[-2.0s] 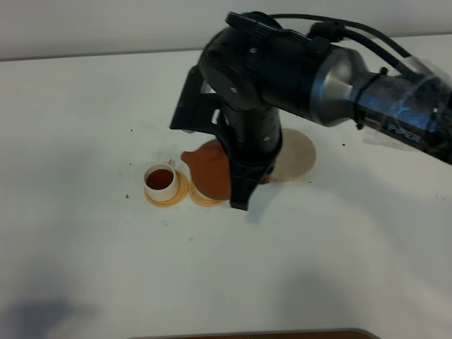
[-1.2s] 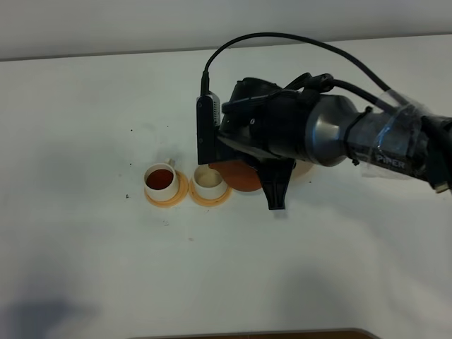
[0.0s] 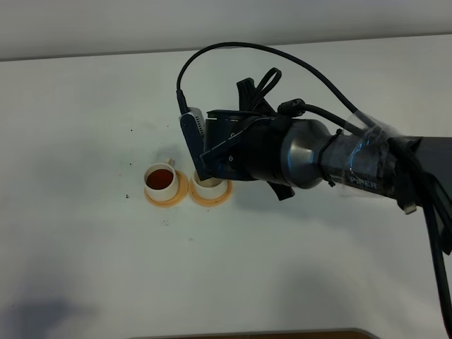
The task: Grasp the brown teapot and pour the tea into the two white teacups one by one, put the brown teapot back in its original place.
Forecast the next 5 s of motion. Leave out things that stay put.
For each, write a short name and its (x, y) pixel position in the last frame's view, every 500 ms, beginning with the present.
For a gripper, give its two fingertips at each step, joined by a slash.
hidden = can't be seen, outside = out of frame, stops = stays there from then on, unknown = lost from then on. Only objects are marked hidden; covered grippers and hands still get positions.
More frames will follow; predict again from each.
brown teapot: hidden hidden (239, 146) (236, 143) (235, 142) (233, 140) (231, 138) (229, 136) (228, 135) stops
black robot gripper: (280, 141)/(278, 134) (274, 130)/(271, 123) (272, 124)/(268, 119) (268, 120)/(263, 114) (267, 117)/(262, 112) (263, 113)/(257, 109) (260, 111)/(254, 107) (256, 107)/(250, 103) (254, 105)/(247, 101) (252, 101)/(246, 98) (251, 100)/(244, 96)

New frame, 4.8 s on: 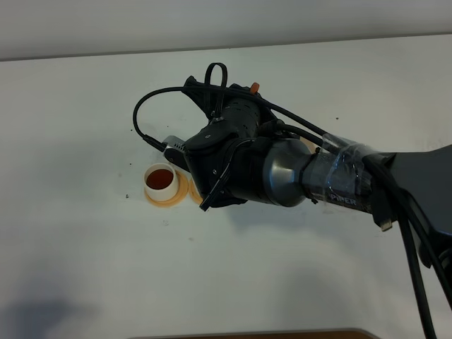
brown teapot: (226, 133) (225, 132) (224, 133) (223, 133) hidden hidden (233, 196) (236, 180) (249, 165) (267, 153) (278, 147)
black robot gripper: (251, 101)/(245, 97) (250, 98)/(243, 95) (248, 99)/(242, 96) (254, 110)/(249, 106) (273, 139)/(270, 133) (281, 169)/(281, 161) (268, 199)/(271, 192) (267, 197)/(272, 190) (284, 182)/(290, 175) (297, 170)/(303, 163) (305, 165)/(310, 159)

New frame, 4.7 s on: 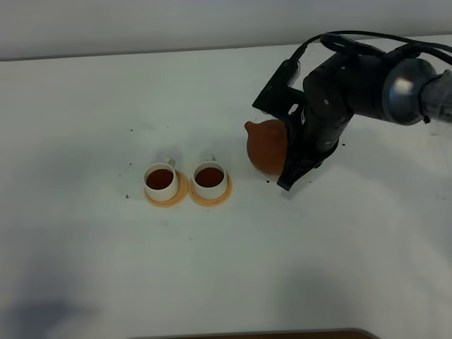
brown teapot: (275, 147) (280, 147) (284, 148) stops
black robot gripper: (303, 165)/(309, 158) (306, 166)/(311, 160) (308, 167)/(314, 161) (310, 167)/(316, 160) (308, 171)/(325, 163) (331, 202)/(355, 204) outside outside outside outside outside

